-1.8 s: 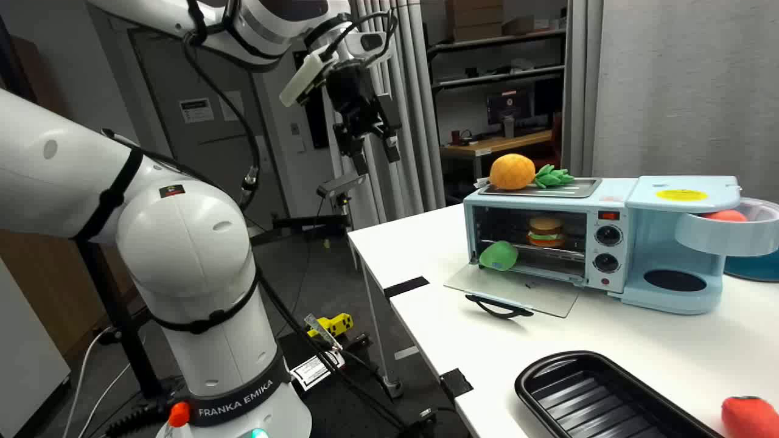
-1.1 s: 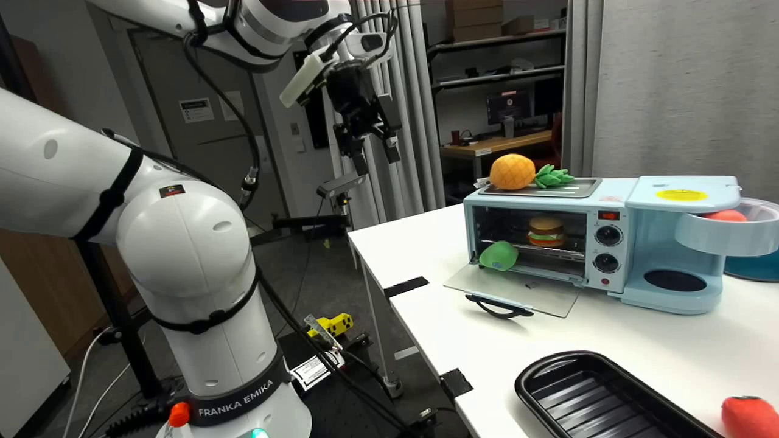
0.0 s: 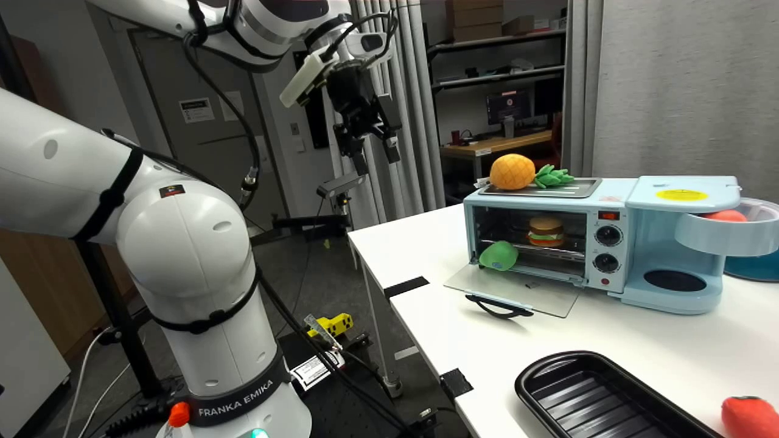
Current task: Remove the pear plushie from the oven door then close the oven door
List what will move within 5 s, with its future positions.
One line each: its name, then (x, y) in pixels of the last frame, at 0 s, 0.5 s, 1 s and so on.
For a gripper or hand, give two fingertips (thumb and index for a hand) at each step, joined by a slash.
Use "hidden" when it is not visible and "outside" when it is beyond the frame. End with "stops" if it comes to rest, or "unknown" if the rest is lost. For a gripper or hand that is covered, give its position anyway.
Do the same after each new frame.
human hand: outside outside outside outside (11, 220)/(50, 220) (32, 235)/(75, 237) (56, 252)/(94, 256) (75, 268)/(110, 272) (83, 280)/(117, 282) (92, 291)/(125, 291) (87, 291)/(118, 291)
gripper: (395, 160)/(366, 172) (395, 160)/(366, 172) (399, 160)/(370, 172) (418, 171)/(388, 178) (445, 184)/(414, 187) (463, 197)/(431, 196) (483, 213)/(450, 210) (496, 226)/(462, 221) (506, 240)/(472, 233) (515, 253)/(480, 245) (508, 259)/(486, 253)

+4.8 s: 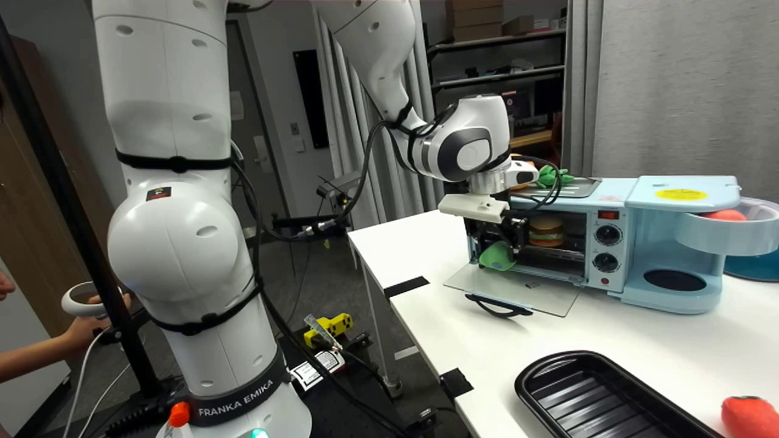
green pear plushie: (499, 255) (495, 255) (488, 253) (462, 245) (452, 227) (452, 225) (438, 225) (442, 229) (445, 235) (440, 253) (435, 271)
human hand: (97, 298)/(129, 297) (71, 280)/(100, 283) (50, 262)/(76, 270) (63, 245)/(84, 262) (100, 236)/(122, 249) (106, 232)/(124, 251) (94, 234)/(118, 243) (94, 232)/(118, 242) (91, 233)/(116, 242) (74, 243)/(101, 251) (56, 254)/(87, 260)
gripper: (512, 258)/(483, 250) (505, 257)/(493, 254) (490, 254)/(484, 252) (463, 247)/(457, 246) (454, 229)/(448, 228) (456, 225)/(450, 224) (442, 226)/(436, 225) (446, 217)/(440, 216) (452, 213)/(429, 210) (452, 213)/(422, 209) (450, 219)/(421, 214)

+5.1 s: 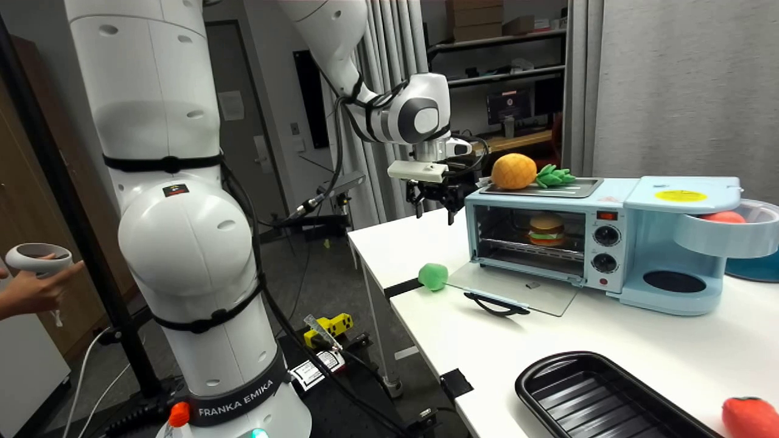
human hand: (51, 257)/(83, 263) (39, 274)/(74, 281) (26, 291)/(63, 299) (13, 306)/(49, 315) (11, 320)/(47, 329) (24, 327)/(60, 335) (35, 326)/(69, 333) (39, 324)/(72, 330) (33, 320)/(66, 326) (21, 310)/(54, 315) (7, 295)/(41, 297)
gripper: (450, 222)/(420, 217) (464, 241)/(434, 233) (466, 260)/(436, 249) (464, 276)/(434, 263) (458, 291)/(430, 275) (465, 300)/(439, 283) (467, 306)/(441, 290) (473, 306)/(447, 290) (473, 307)/(449, 291) stops

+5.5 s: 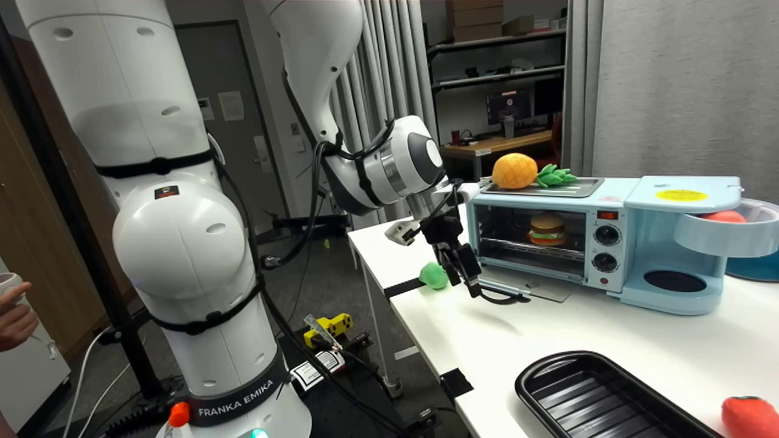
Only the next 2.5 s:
glass oven door with black handle: (511, 282) (516, 261) (522, 251) (529, 242) stops
human hand: (2, 282)/(30, 285) (6, 264)/(37, 262) (4, 248)/(26, 251) (2, 232)/(13, 242) (0, 221)/(5, 232) outside
gripper: (476, 293)/(457, 283) (484, 267)/(465, 259) (508, 224)/(487, 219) (519, 193)/(498, 190) (514, 169)/(491, 168) (513, 171)/(491, 170)

